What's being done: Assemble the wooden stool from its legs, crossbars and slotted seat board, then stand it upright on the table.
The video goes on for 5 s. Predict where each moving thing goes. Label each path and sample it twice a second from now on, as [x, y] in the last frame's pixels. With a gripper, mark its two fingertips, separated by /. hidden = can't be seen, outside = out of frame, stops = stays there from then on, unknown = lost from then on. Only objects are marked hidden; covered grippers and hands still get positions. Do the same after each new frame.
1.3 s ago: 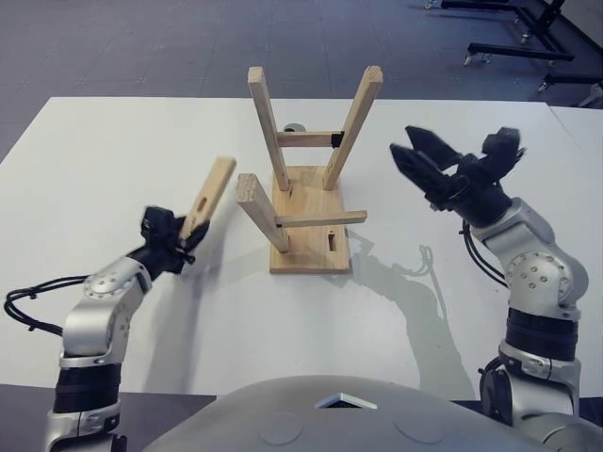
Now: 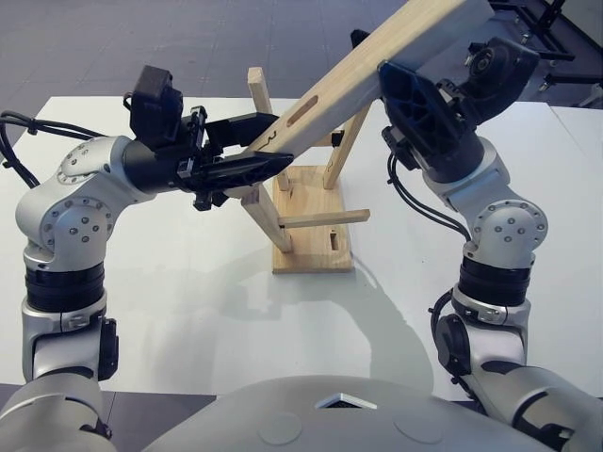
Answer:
wooden stool: [311, 184] [312, 183] [312, 182] [313, 181] [312, 180] [309, 177] [303, 174] [299, 174] [295, 174] [293, 174] [289, 174]
slotted wooden stool leg: [356, 89] [386, 93] [417, 98] [433, 120] [402, 190] [395, 187] [383, 184] [377, 187] [371, 189] [365, 190] [355, 192]
left gripper: [280, 117]/[295, 157] [261, 100]/[278, 138] [242, 82]/[261, 118] [224, 66]/[244, 99] [211, 58]/[234, 86] [216, 63]/[238, 91] [218, 64]/[239, 94] [214, 62]/[236, 92] [211, 59]/[233, 89] [215, 62]/[236, 91] [224, 72]/[245, 103]
right gripper: [381, 64]/[354, 32] [410, 70]/[396, 41] [439, 75]/[437, 51] [454, 98]/[462, 79] [418, 171]/[427, 160] [406, 172]/[405, 154] [392, 176]/[390, 154] [385, 183]/[382, 159] [378, 191]/[375, 164] [369, 193]/[367, 165] [356, 197]/[354, 169]

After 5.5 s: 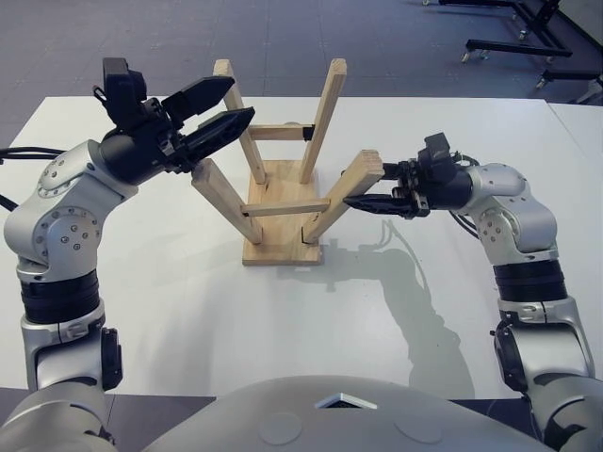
wooden stool: [282, 177] [280, 179] [280, 179] [280, 179] [281, 180] [285, 179] [296, 175] [306, 170] [312, 167] stops
slotted wooden stool leg: [343, 196] [338, 200] [338, 200] [340, 202] [341, 203] [347, 200] [362, 192] [378, 180] [388, 171] stops
left gripper: [235, 79]/[255, 109] [239, 77]/[259, 106] [234, 70]/[254, 98] [222, 111]/[244, 135] [216, 181]/[238, 201] [222, 224]/[244, 243] [246, 228]/[267, 247] [263, 223]/[284, 242] [268, 215]/[290, 232] [268, 220]/[289, 238] [269, 227]/[291, 244]
right gripper: [343, 201]/[340, 171] [333, 204]/[334, 169] [347, 171]/[357, 120] [366, 120]/[383, 70] [380, 71]/[401, 26] [372, 58]/[400, 6] [328, 101]/[369, 20] [306, 123]/[353, 37] [314, 135]/[355, 68] [327, 154]/[359, 103] [331, 169]/[354, 122]

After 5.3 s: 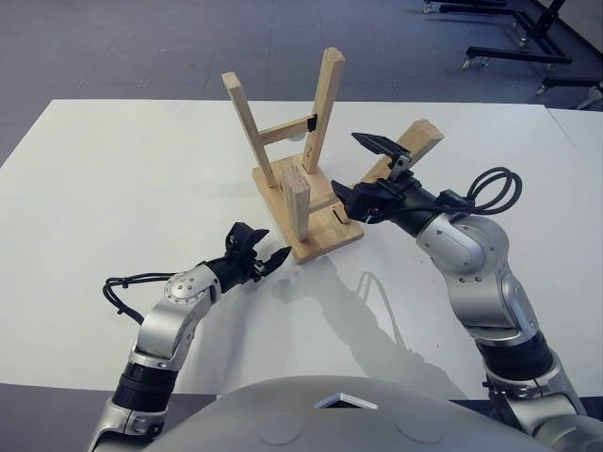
left gripper: [269, 231]/[291, 247] [268, 229]/[290, 245] [264, 227]/[286, 243] [265, 226]/[286, 242] [260, 220]/[283, 235] [248, 194]/[277, 208] [240, 173]/[275, 186] [247, 170]/[282, 184] [253, 166]/[286, 184] [251, 162]/[283, 181] [241, 142]/[273, 162]
right gripper: [332, 180]/[351, 134] [331, 185]/[351, 138] [325, 146]/[362, 94] [339, 172]/[361, 129] [349, 84]/[412, 23] [393, 99]/[442, 67] [425, 116]/[460, 102] [410, 132]/[436, 106] [405, 138]/[430, 111] [401, 144]/[428, 115] [401, 133]/[430, 103]

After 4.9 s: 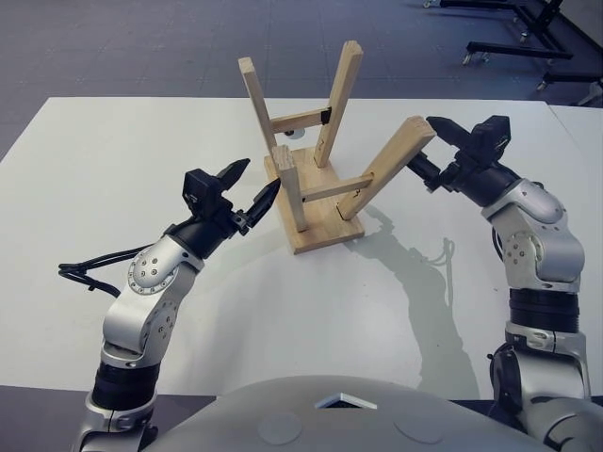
wooden stool: [320, 161] [319, 164] [318, 167] [319, 168] [320, 166] [321, 166] [333, 171] [345, 179] stops
slotted wooden stool leg: [385, 169] [379, 178] [376, 185] [377, 185] [382, 181] [382, 181] [399, 180] [418, 179] stops
left gripper: [250, 159]/[280, 179] [207, 74]/[246, 95] [214, 41]/[253, 61] [275, 74]/[305, 89] [260, 71]/[290, 84] [248, 114]/[275, 125] [296, 150]/[318, 166] [347, 168]/[367, 194] [260, 169]/[279, 194] [227, 164]/[242, 185] [264, 161]/[276, 184]
right gripper: [398, 149]/[426, 118] [415, 69]/[446, 44] [396, 57]/[426, 26] [342, 114]/[364, 65] [351, 71]/[377, 24] [323, 127]/[347, 102] [347, 108]/[369, 98] [399, 52]/[422, 49] [425, 45]/[444, 42] [423, 44]/[440, 40] [413, 43]/[429, 38]

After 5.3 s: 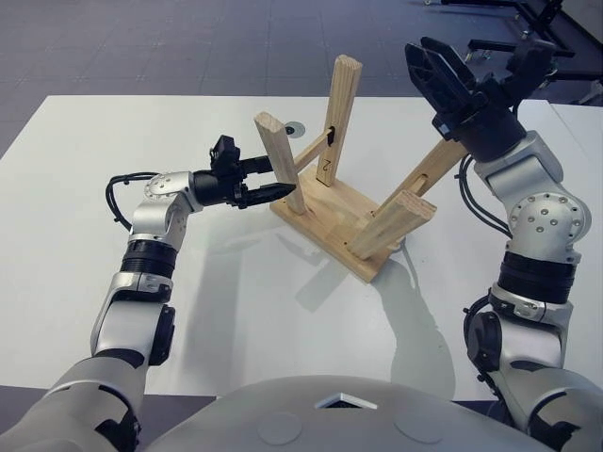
wooden stool: [346, 183] [360, 209] [346, 176] [320, 178] [312, 181] [314, 182] [314, 182] [314, 182] [314, 182] [318, 185] [320, 237]
slotted wooden stool leg: [420, 179] [442, 196] [390, 131] [354, 126] [346, 128] [350, 130] [350, 130] [350, 130] [350, 130] [364, 135] [358, 188]
left gripper: [285, 161]/[296, 186] [298, 193]/[304, 217] [287, 198]/[296, 215] [270, 209]/[277, 224] [254, 239]/[258, 253] [250, 254]/[251, 267] [261, 250]/[262, 262] [261, 236]/[267, 259] [270, 233]/[277, 253] [272, 229]/[278, 247] [268, 281]/[275, 296]
right gripper: [407, 44]/[422, 38] [416, 53]/[430, 43] [442, 34]/[452, 20] [418, 133]/[431, 109] [398, 192]/[410, 163] [379, 219]/[388, 188] [362, 231]/[368, 198] [354, 234]/[359, 201] [353, 234]/[359, 204] [351, 236]/[358, 215] [371, 277]/[375, 256]

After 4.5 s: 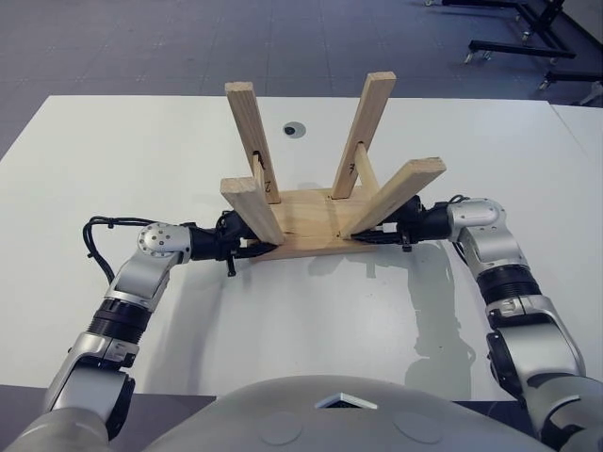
wooden stool: [318, 185] [320, 237] [320, 272] [322, 257] [310, 245] [303, 238] [304, 231] [309, 221] [294, 196] [290, 191] [293, 199]
slotted wooden stool leg: [364, 135] [358, 188] [356, 238] [356, 245] [341, 240] [334, 234] [339, 232] [346, 229] [322, 197] [317, 191] [321, 200]
left gripper: [272, 229]/[278, 247] [268, 281]/[275, 296] [265, 321]/[271, 335] [240, 281]/[249, 289] [208, 250]/[220, 260] [203, 251]/[221, 266] [222, 267]/[243, 289] [236, 265]/[255, 287] [240, 259]/[255, 273] [240, 258]/[251, 272] [238, 262]/[247, 280]
right gripper: [351, 236]/[358, 215] [371, 277]/[375, 256] [388, 298]/[390, 278] [379, 279]/[388, 266] [385, 227]/[393, 221] [392, 221]/[395, 208] [394, 262]/[392, 232] [390, 276]/[383, 238] [379, 264]/[376, 229] [372, 246]/[374, 214] [362, 245]/[366, 212]

